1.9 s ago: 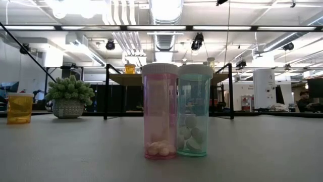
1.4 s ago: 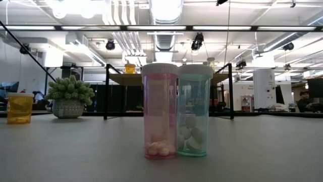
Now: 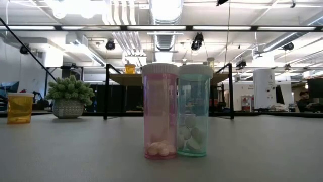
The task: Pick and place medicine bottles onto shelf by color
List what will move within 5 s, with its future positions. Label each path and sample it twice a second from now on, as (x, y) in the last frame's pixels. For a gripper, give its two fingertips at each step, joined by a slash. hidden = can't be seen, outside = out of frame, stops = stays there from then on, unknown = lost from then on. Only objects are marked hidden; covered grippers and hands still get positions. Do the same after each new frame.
orange pill bottle: hidden hidden hidden hidden hidden (122, 42) (163, 8) (166, 5) (167, 3) (166, 6) (164, 9)
robot's left gripper: outside outside outside outside outside (130, 56)/(137, 47) (167, 16)/(172, 5) (172, 11)/outside (172, 12)/outside (172, 11)/outside (168, 20)/(170, 7)
robot's right gripper: outside/(219, 4) outside/(219, 4) outside/(219, 4) outside/(219, 4) outside/(219, 4) outside outside outside outside outside outside/(166, 6)

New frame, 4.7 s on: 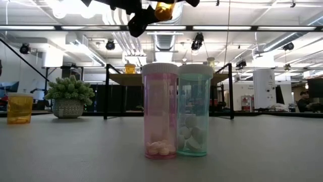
orange pill bottle: (165, 8) (163, 10) (162, 11) (165, 11) (170, 9) (176, 8) (173, 25) (168, 48) hidden hidden hidden
robot's left gripper: (170, 16)/(172, 2) (169, 20)/(170, 6) (168, 21)/(170, 7) (168, 21)/(170, 8) (168, 20)/(170, 6) (169, 19)/outside (170, 20)/outside (157, 27)/(160, 3) (145, 34)/(150, 12) (143, 37)/(149, 15) (143, 39)/(148, 17)
robot's right gripper: outside/(171, 3) outside/(166, 2) outside/(164, 4) outside/(161, 13) outside/(163, 11) outside/(173, 8) (184, 20)/(186, 25) (169, 47)/(174, 49) (161, 63)/(167, 64) (164, 70)/(171, 71) (165, 65)/(172, 66)

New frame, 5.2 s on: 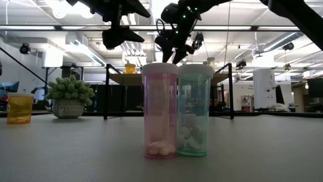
robot's left gripper: (143, 39)/(148, 17) (142, 40)/(148, 18) (143, 48)/(151, 27) (144, 52)/(152, 33) (140, 53)/(148, 32) (134, 51)/(139, 28) stops
robot's right gripper: (164, 64)/(173, 65) (179, 38)/(186, 40) outside outside outside outside outside outside outside outside outside

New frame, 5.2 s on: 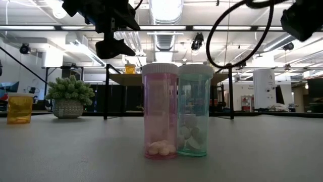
pale yellow pill bottle: hidden hidden hidden hidden hidden hidden (236, 25) (217, 38) (206, 50) (205, 57) (203, 60)
robot's left gripper: (133, 52)/(138, 30) (133, 52)/(138, 30) (133, 52)/(138, 30) (133, 52)/(139, 30) (132, 51)/(138, 27) (136, 36)/(141, 6) outside (132, 5)/outside (142, 20)/outside (144, 20)/outside (145, 27)/(152, 3)
robot's right gripper: outside outside outside outside outside outside (247, 17)/(247, 21) (208, 36)/(210, 38) (207, 50)/(207, 50) (207, 55)/(204, 55) (204, 60)/(201, 59)

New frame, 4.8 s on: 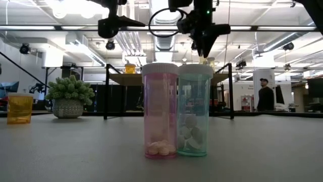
pale yellow pill bottle: (203, 60) hidden hidden (185, 43) (182, 26) (170, 12) (169, 12) (170, 9) hidden hidden hidden
robot's left gripper: (145, 24)/outside (145, 28)/(151, 6) (145, 30)/(150, 7) (154, 28)/(155, 10) (165, 29)/(167, 15) (167, 26)/(170, 17) (166, 19)/(168, 13) (167, 17)/(168, 14) (167, 16)/(168, 13) (167, 15)/(168, 12) outside
robot's right gripper: (205, 57)/(202, 56) (198, 62)/(196, 61) (186, 57)/(188, 58) (186, 37)/(189, 40) (185, 21)/(187, 25) (172, 7)/(174, 11) (171, 7)/(174, 11) (173, 2)/(175, 6) (173, 0)/(176, 7) outside outside

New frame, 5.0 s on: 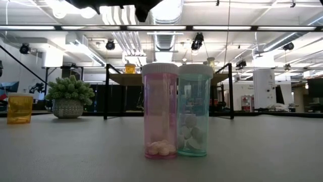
pale yellow pill bottle: hidden hidden hidden hidden hidden (186, 1) (190, 38) (190, 60) hidden hidden hidden
robot's left gripper: outside outside outside outside outside (167, 2)/outside outside outside stops
robot's right gripper: outside outside outside outside outside outside (191, 38)/(193, 39) (189, 59)/(192, 59) (187, 65)/(191, 66) (185, 68)/(189, 68) (185, 69)/(188, 70)

